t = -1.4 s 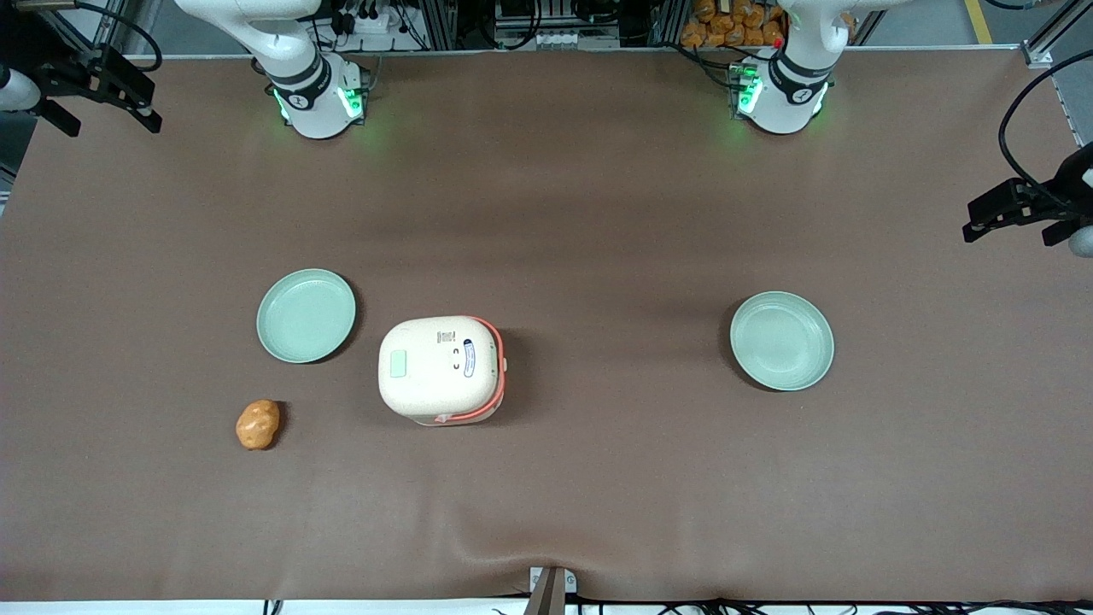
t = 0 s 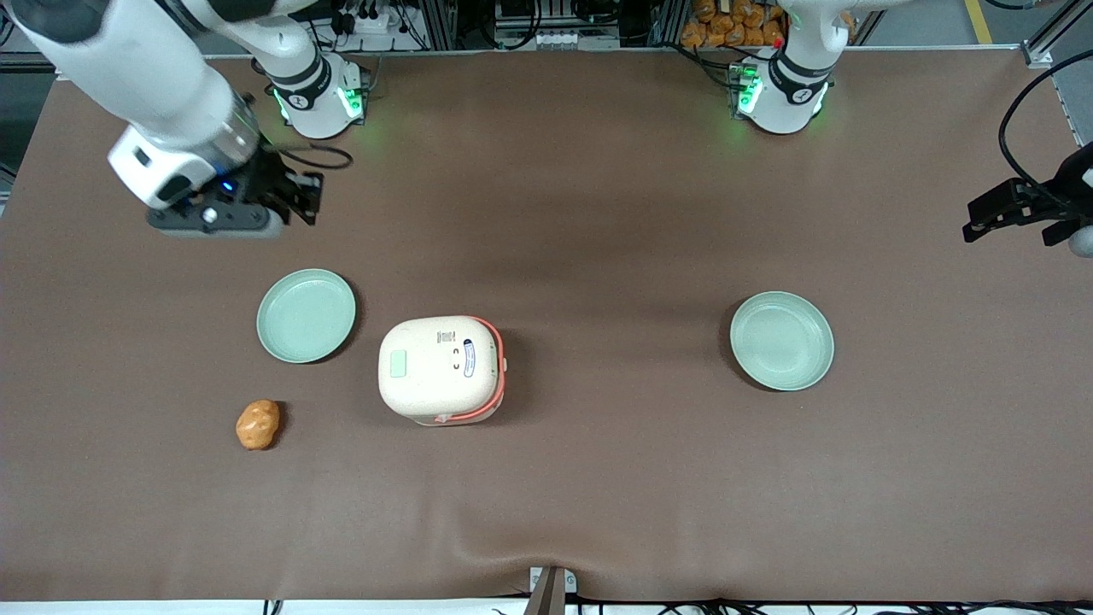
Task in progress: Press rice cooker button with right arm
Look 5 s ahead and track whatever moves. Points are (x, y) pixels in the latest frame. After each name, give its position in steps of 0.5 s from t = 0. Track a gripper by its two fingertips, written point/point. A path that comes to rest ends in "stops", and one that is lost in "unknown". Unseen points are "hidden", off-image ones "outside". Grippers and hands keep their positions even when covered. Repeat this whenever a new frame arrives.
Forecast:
gripper: (288, 219)/(314, 219) (359, 291)/(360, 291) (381, 327)/(381, 327) (381, 354)/(381, 354) (384, 368)/(385, 368) (386, 372)/(387, 372) (386, 372)/(387, 372) (387, 372)/(387, 372) (391, 369)/(392, 369) stops

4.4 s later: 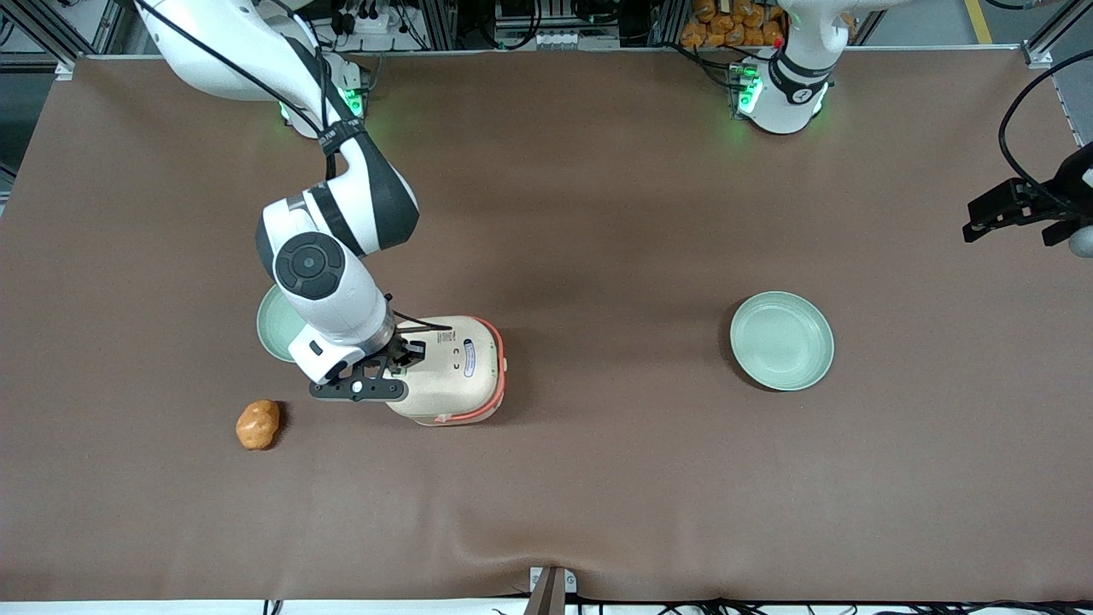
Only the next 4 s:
white rice cooker lid: (439, 364) (439, 364) (439, 361) (439, 358) (465, 347) (473, 343) stops
gripper: (396, 368)/(397, 368) (397, 369)/(397, 369) (397, 369)/(397, 369) (395, 346)/(395, 346) (287, 321)/(311, 320) (119, 238)/(191, 235) outside/(73, 175) (17, 147)/(94, 146) (35, 130)/(111, 123)

